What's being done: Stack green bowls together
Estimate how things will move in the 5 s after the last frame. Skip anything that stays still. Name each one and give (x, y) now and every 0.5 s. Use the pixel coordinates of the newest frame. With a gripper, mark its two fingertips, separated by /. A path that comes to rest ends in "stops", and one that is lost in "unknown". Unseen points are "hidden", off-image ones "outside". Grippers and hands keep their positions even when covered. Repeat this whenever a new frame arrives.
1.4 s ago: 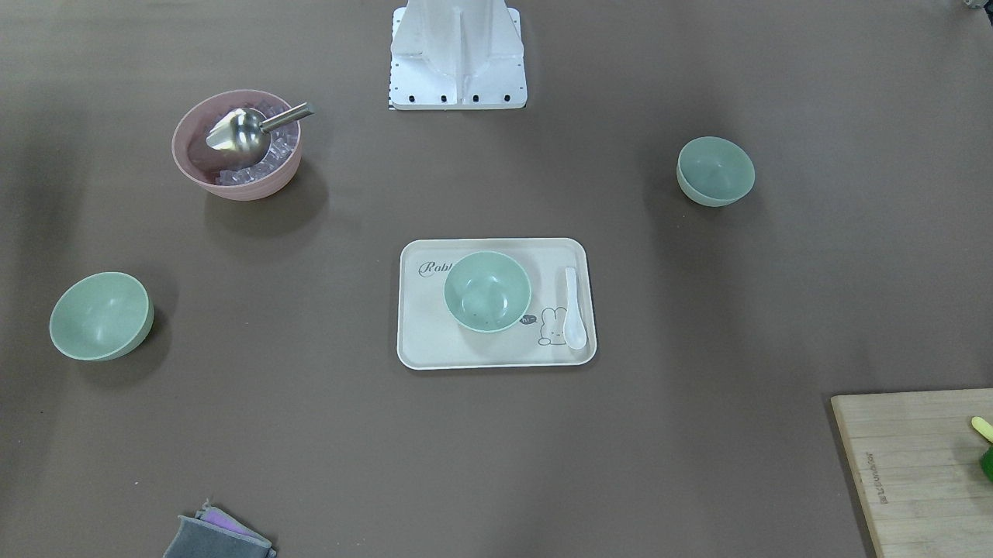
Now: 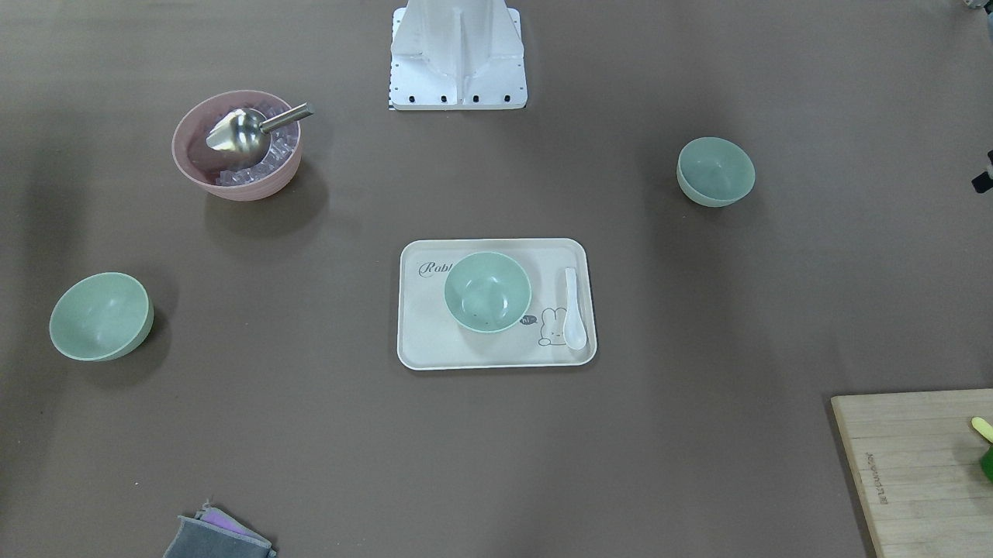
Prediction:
green bowl: (715, 171) (715, 171) (715, 171) (715, 171) (715, 171) (715, 171) (705, 164) (668, 166) (594, 193) (508, 240) (499, 261)
green bowl: (101, 316) (101, 316) (101, 316) (103, 316) (107, 315) (111, 314) (123, 317) (149, 329) (193, 339) (248, 328) (318, 314)
robot's left gripper: outside/(968, 189) (946, 184)/(897, 183) (875, 177)/(830, 176) (836, 176)/(791, 174) (801, 171)/(759, 166) (765, 171)/(729, 168) (749, 174)/(730, 172) (713, 160)/(711, 159) (624, 196)/(622, 196) (544, 242)/(541, 242) (520, 258)/(518, 259)
robot's right gripper: outside outside (38, 333)/outside (60, 335)/(7, 349) (76, 334)/(32, 347) (75, 336)/(47, 344) (68, 339)/(65, 340) (91, 350)/(88, 351) (139, 364)/(136, 365) (196, 347)/(193, 347) (248, 330)/(245, 331)

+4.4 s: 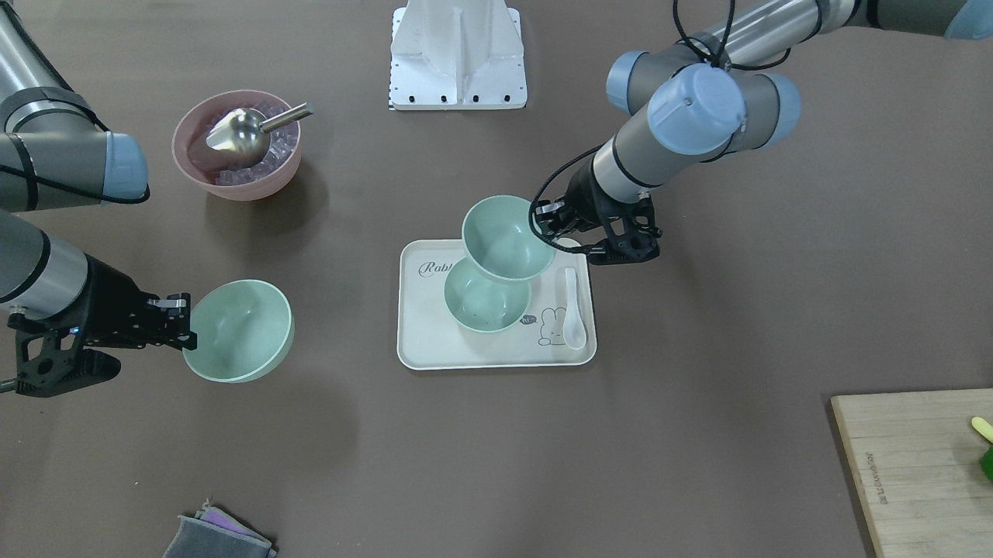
green bowl: (509, 237) (500, 258) (492, 278) (487, 290) stops
green bowl: (237, 330) (308, 316) (379, 301) (443, 287) (484, 278) stops
robot's left gripper: (550, 237)/(548, 237) (522, 256)/(520, 256) (533, 267)/(513, 268) (663, 261)/(613, 258) (751, 250)/(704, 243) (759, 251)/(713, 244) (803, 255)/(756, 249) (932, 261)/(874, 249) outside/(950, 221) outside/(981, 211) outside/(991, 209)
robot's right gripper: (188, 350)/(186, 351) (240, 332)/(237, 333) (323, 313)/(320, 313) (405, 300)/(402, 300) (450, 279)/(448, 279) (454, 284)/(418, 289) (315, 331)/(252, 339) (2, 360)/outside outside outside outside

